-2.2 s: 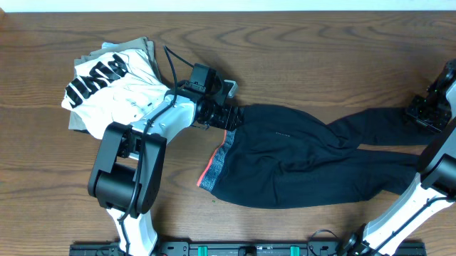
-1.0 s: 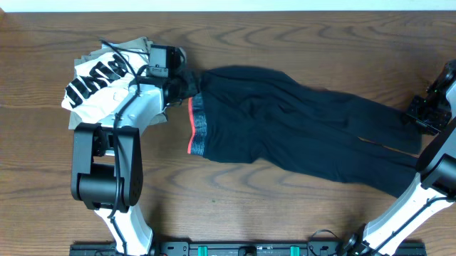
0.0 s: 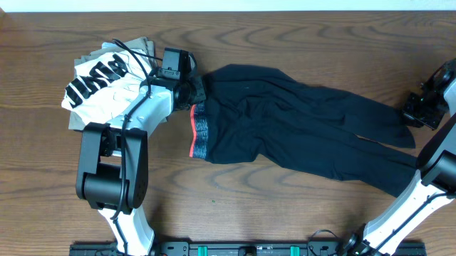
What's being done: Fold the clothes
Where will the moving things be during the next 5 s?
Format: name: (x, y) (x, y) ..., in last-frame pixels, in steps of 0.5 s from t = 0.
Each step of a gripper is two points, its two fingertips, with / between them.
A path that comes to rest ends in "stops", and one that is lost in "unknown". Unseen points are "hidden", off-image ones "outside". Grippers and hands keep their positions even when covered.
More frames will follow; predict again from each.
dark leggings with red-trimmed waistband: (294, 125) (300, 123) (305, 122) stops
robot's left gripper: (203, 91)/(204, 91) (203, 91)/(204, 91) (204, 91)/(205, 91) (200, 57)/(213, 56) (198, 96)/(211, 94) (201, 100)/(214, 98) stops
robot's right gripper: (405, 123)/(405, 123) (447, 78)/(447, 78) outside outside (429, 92)/(446, 103) (437, 115)/(448, 122) (441, 106)/(451, 111) (438, 109)/(445, 112) (443, 113)/(446, 114) (453, 107)/outside (438, 115)/(442, 117)

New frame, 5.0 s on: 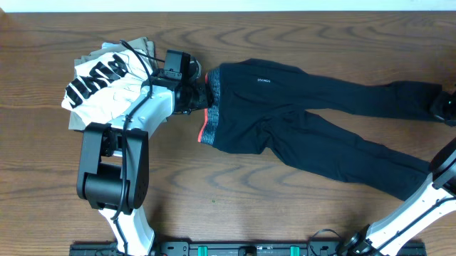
robot's right gripper: (438, 115)/(442, 117) (438, 117)/(438, 117) (455, 86)/outside (452, 117)/outside (446, 119)/(451, 123) (445, 117)/(448, 119) (445, 117)/(445, 117) outside outside outside (402, 81)/(409, 86)

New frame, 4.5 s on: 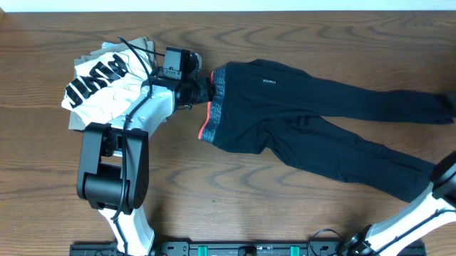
dark leggings with red-trimmed waistband: (310, 122) (310, 122) (311, 122) (314, 122) (318, 121) (319, 121) (320, 121) (315, 121) (311, 122) stops
robot's left gripper: (203, 90)/(216, 89) (202, 93)/(215, 92) (204, 105)/(216, 103) (201, 120)/(214, 118) (202, 120)/(215, 118) (208, 130)/(223, 128) (217, 133)/(232, 131) (221, 140)/(222, 140) (202, 133)/(202, 132) stops
robot's right gripper: outside (402, 81)/(409, 86) (292, 97)/(301, 97) (294, 104)/(305, 104) (307, 99)/(323, 100) (340, 87)/(361, 90) (340, 92)/(360, 95) (343, 103)/(364, 106) (369, 118)/(390, 125) (381, 163)/(396, 177) (393, 171)/(404, 188)

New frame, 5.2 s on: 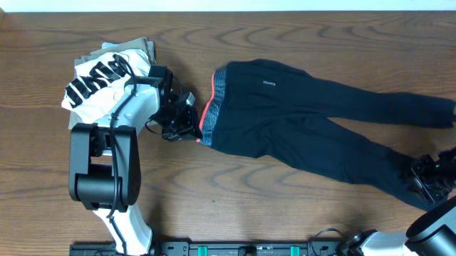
robot's left gripper: (201, 136)/(201, 136) (199, 139)/(199, 139) (193, 139)/(194, 139) (192, 138)/(192, 138) (192, 138)/(192, 138) (192, 137)/(192, 136) stops
robot's right gripper: (401, 176)/(408, 187) (400, 187)/(402, 190) (411, 178)/(413, 181) (416, 165)/(420, 171) (405, 168)/(411, 179) (443, 182)/(450, 201) (450, 195)/(455, 211) (453, 191)/outside (451, 178)/(455, 195) (447, 171)/(451, 188) (448, 174)/(449, 192)

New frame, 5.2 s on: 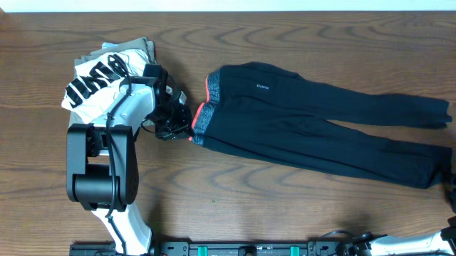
dark leggings with red-trimmed waistband: (306, 122) (306, 122) (305, 122) (305, 122) (304, 122) (304, 122) (302, 123) (291, 124) (290, 123) (292, 121) (288, 116)
robot's left gripper: (192, 134)/(193, 134) (192, 132)/(193, 132) (192, 132)/(193, 132) (192, 132)/(193, 132) (181, 149)/(199, 142) (187, 150)/(205, 140) (200, 145)/(201, 144) (186, 131)/(187, 131) (166, 126)/(167, 126) (168, 101)/(169, 101) (167, 82)/(168, 82)
robot's right gripper: (448, 175)/(449, 192) (448, 168)/(449, 184) (445, 180)/(445, 180) (431, 162)/(431, 162) (438, 161)/(438, 161) (437, 161)/(437, 161) (437, 162)/(437, 162) (439, 162)/(439, 162) (452, 167)/(452, 167) (437, 146)/(437, 146) (431, 131)/(431, 131)

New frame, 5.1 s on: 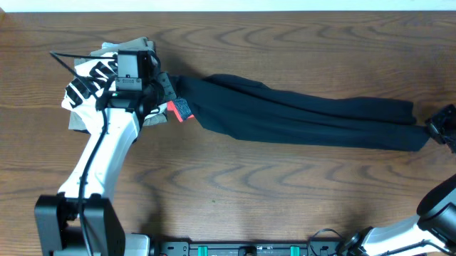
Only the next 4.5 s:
dark leggings with red-trimmed waistband: (286, 115) (284, 112) (282, 109) (282, 110) (282, 110) (282, 110) (301, 114) (315, 117) stops
robot's left gripper: (168, 83)/(169, 83) (171, 73)/(172, 73) (167, 64)/(181, 60) (176, 89)/(188, 87) (174, 90)/(188, 90) (182, 97)/(195, 98) (182, 110)/(196, 110) (198, 108)/(211, 110) (209, 105)/(221, 107) (218, 109)/(229, 109)
robot's right gripper: (429, 131)/(429, 131) (428, 119)/(428, 119) (414, 97)/(417, 102) (396, 114)/(403, 124) (409, 92)/(420, 103) (369, 112)/(378, 119) (393, 115)/(402, 122) (412, 124)/(421, 132) stops

